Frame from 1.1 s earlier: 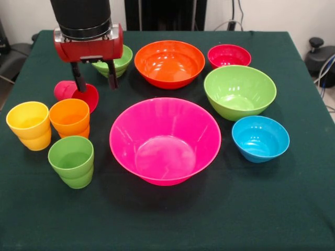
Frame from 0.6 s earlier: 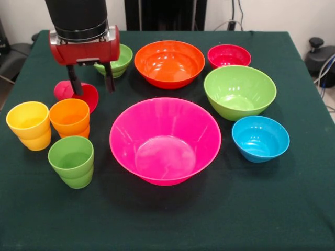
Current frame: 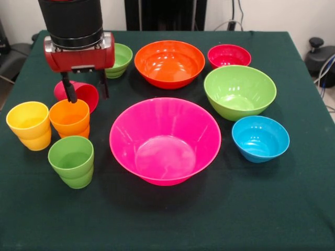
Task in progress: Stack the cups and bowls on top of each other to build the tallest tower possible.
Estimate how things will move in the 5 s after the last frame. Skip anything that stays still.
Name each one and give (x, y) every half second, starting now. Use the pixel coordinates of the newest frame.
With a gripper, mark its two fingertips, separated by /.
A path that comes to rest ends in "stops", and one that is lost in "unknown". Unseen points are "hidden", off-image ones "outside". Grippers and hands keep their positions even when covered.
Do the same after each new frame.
orange cup: (70, 121) (70, 121) (70, 121) (70, 121) (70, 121) (70, 121) (70, 121) (68, 121) (65, 121) (64, 124) (66, 124)
yellow cup: (29, 126) (29, 126) (29, 126) (29, 126) (29, 126) (29, 126) (29, 126) (28, 127) (26, 128) (24, 133) (25, 135)
robot gripper: (73, 102)/(106, 98) (69, 105)/(103, 101) (67, 106)/(101, 102) (66, 103)/(98, 100) (65, 98)/(95, 96) (74, 100)/(103, 96) (85, 104)/(114, 99) (89, 108)/(118, 103) (85, 110)/(113, 106) (69, 102)/(98, 98) (64, 88)/(94, 85)

